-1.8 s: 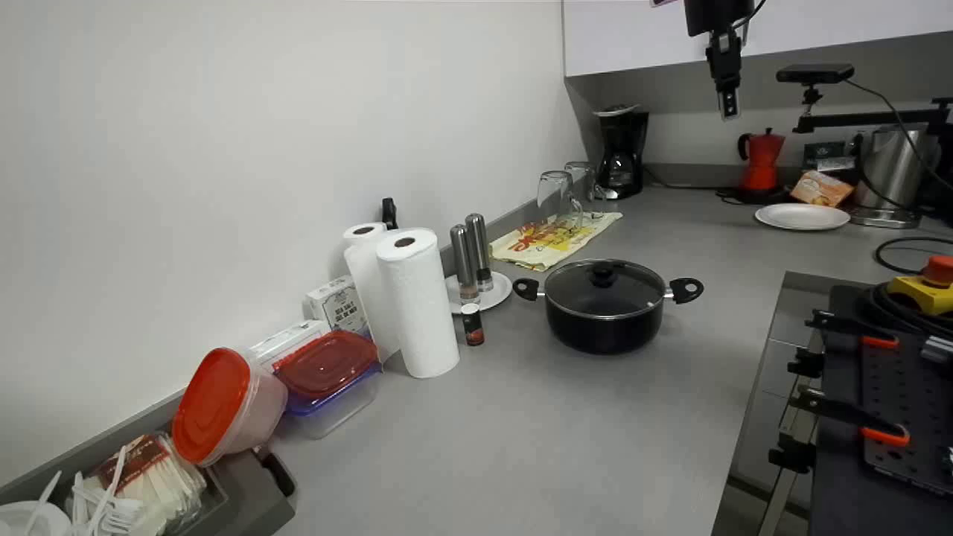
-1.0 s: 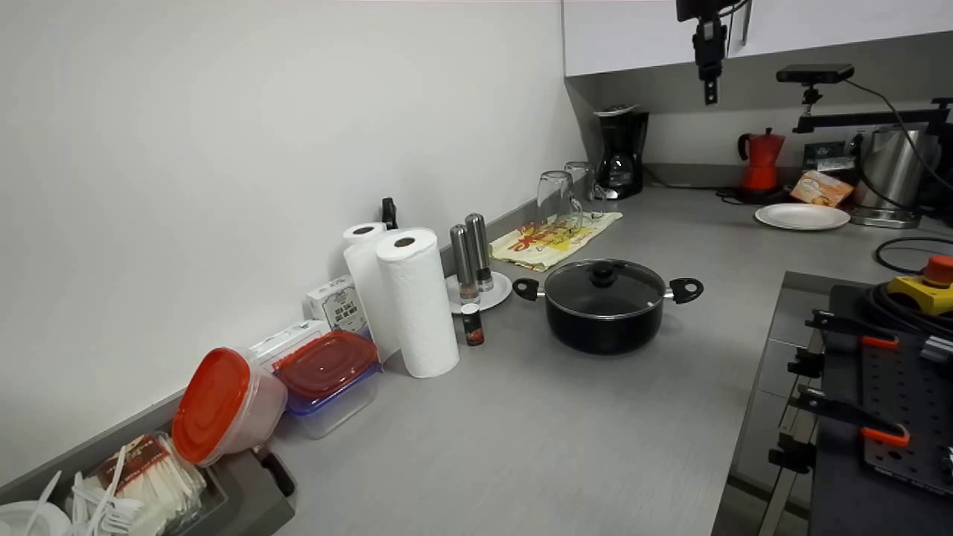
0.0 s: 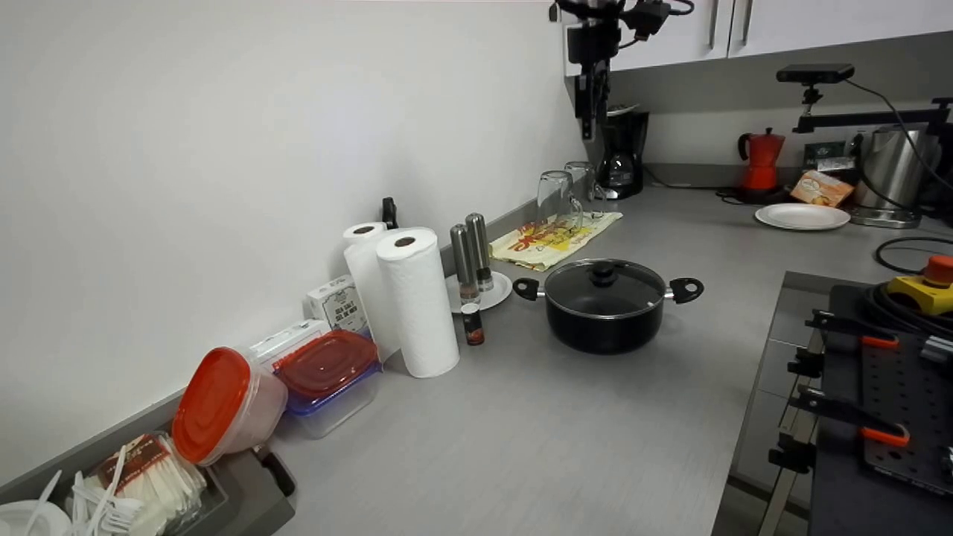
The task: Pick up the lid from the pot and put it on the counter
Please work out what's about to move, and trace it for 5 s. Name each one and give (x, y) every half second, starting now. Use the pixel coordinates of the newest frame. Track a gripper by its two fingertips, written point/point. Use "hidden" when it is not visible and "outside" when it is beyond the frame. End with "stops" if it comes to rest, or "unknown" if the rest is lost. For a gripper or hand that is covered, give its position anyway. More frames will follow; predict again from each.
gripper: (599, 122)/(588, 139) (604, 158)/(592, 176) (603, 199)/(590, 219) (609, 218)/(596, 237) (610, 226)/(598, 245) (615, 241)/(602, 260) (617, 249)/(604, 268) (621, 253)/(607, 273) (613, 250)/(597, 269) (611, 254)/(596, 273) (607, 265)/(595, 281)

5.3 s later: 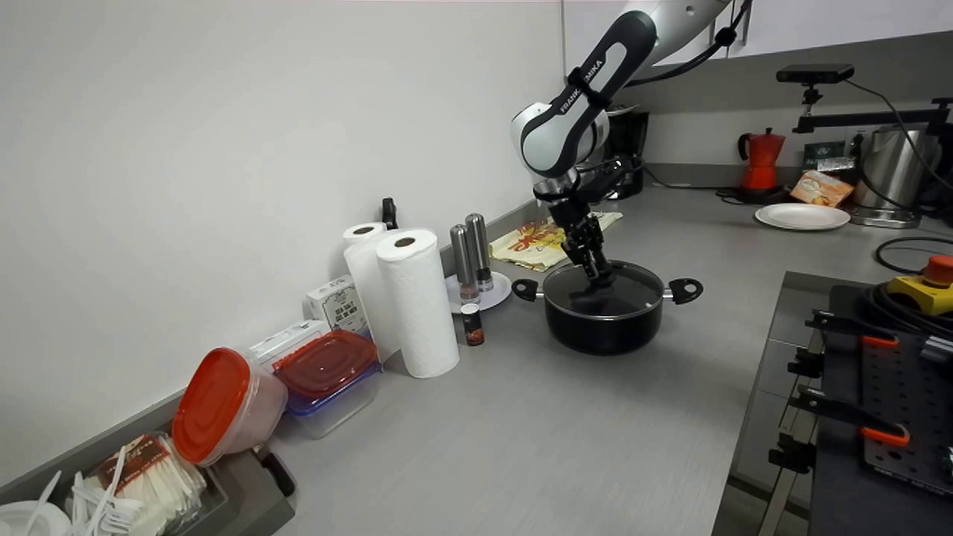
glass lid with black knob: (603, 289) (598, 279) (577, 245) (547, 222) (515, 242) (495, 275) (502, 335) (502, 381) (496, 414) (494, 434) (494, 440)
gripper: (604, 267)/(596, 278) (602, 264)/(594, 275) (579, 213)/(572, 224) (544, 191)/(540, 203) (500, 202)/(501, 218) (485, 242)/(488, 260) (492, 305)/(497, 325) (493, 346)/(496, 367) (490, 384)/(493, 406) (484, 399)/(487, 423) (487, 407)/(489, 430)

